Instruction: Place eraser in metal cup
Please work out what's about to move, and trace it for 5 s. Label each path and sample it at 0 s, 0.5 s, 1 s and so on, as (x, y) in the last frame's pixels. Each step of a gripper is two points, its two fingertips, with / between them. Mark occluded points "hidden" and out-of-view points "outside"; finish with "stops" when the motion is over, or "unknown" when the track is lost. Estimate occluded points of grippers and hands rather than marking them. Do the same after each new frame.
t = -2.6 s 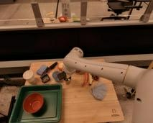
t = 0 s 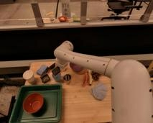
black rectangular eraser: (56, 71) (56, 70) (55, 70) (56, 71) (57, 73) (61, 74) (62, 76) (63, 77) (65, 78) (67, 78) (67, 78)
robot's right gripper: (60, 69)/(60, 68) (60, 69)/(59, 68) (60, 68)/(59, 67) (60, 69)/(59, 68) (62, 71)/(61, 71) (65, 73)/(64, 72) (66, 75)/(65, 74) (69, 78)/(64, 74) (74, 80)/(63, 72) stops

